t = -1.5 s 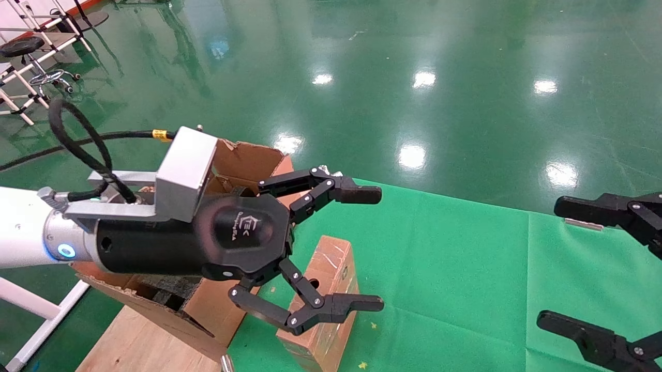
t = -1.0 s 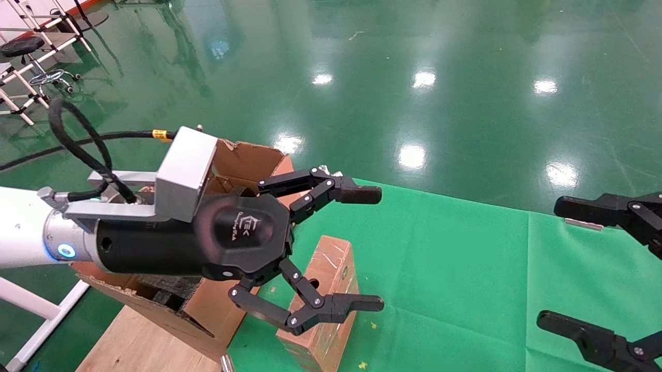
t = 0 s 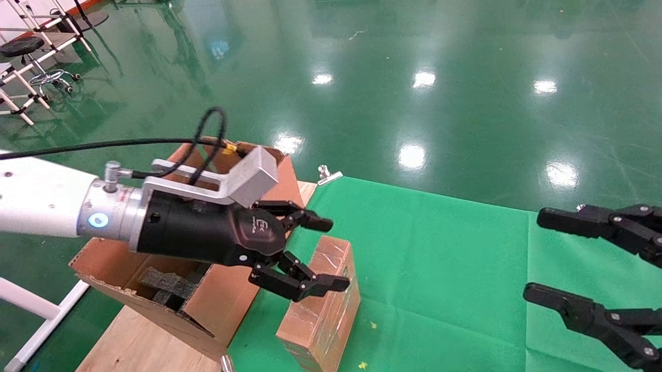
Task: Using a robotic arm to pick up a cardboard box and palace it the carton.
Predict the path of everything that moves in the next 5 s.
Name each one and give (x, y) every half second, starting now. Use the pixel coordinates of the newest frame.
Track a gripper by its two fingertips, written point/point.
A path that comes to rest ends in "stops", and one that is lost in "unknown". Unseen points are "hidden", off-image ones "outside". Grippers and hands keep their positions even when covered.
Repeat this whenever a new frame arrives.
small taped cardboard box: (321, 307) (321, 307) (321, 307) (321, 307) (321, 307) (321, 307) (321, 307) (322, 310) (327, 279) (314, 137) (184, 104)
robot's left gripper: (348, 281)/(338, 229) (341, 278)/(329, 233) (343, 271)/(319, 238) (336, 303)/(310, 269) (337, 319)/(310, 283) (335, 327)/(307, 290) (334, 326)/(309, 292) (332, 322)/(314, 298) (337, 281)/(329, 271) (294, 116)/(288, 112) (172, 108)/(166, 105)
robot's right gripper: (642, 332)/(651, 248) (629, 300)/(633, 266) (627, 286)/(628, 278) (627, 285)/(628, 279) (627, 285)/(628, 279) (627, 285)/(628, 279) (628, 294)/(631, 271) (636, 321)/(644, 253) (654, 347)/outside (660, 355)/outside (660, 355)/outside

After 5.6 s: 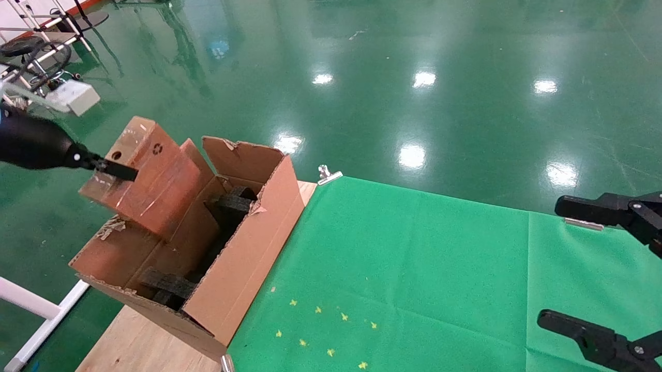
small taped cardboard box: (143, 179) (156, 213) (154, 227) (150, 227) (161, 234) (172, 241) (178, 247) (188, 250) (198, 254) (202, 257) (204, 257)
robot's left gripper: (144, 170)/(139, 167) (148, 202)/(143, 199) (143, 215)/(138, 212) (143, 218)/(139, 216) (154, 226)/(150, 224) (167, 235)/(163, 233) (175, 243)/(171, 242) (176, 245)/(171, 242) (173, 240)/(162, 235) (184, 207)/(162, 197) (222, 145)/(196, 143)

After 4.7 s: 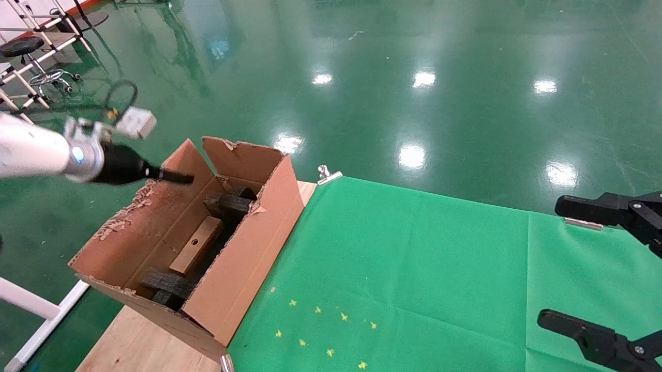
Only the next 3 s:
robot's left gripper: (197, 176)/(170, 167) (248, 129)/(226, 136) (272, 126)/(255, 136) (307, 149)/(291, 144) (339, 182)/(327, 156) (362, 230)/(356, 174) (376, 292)/(376, 203)

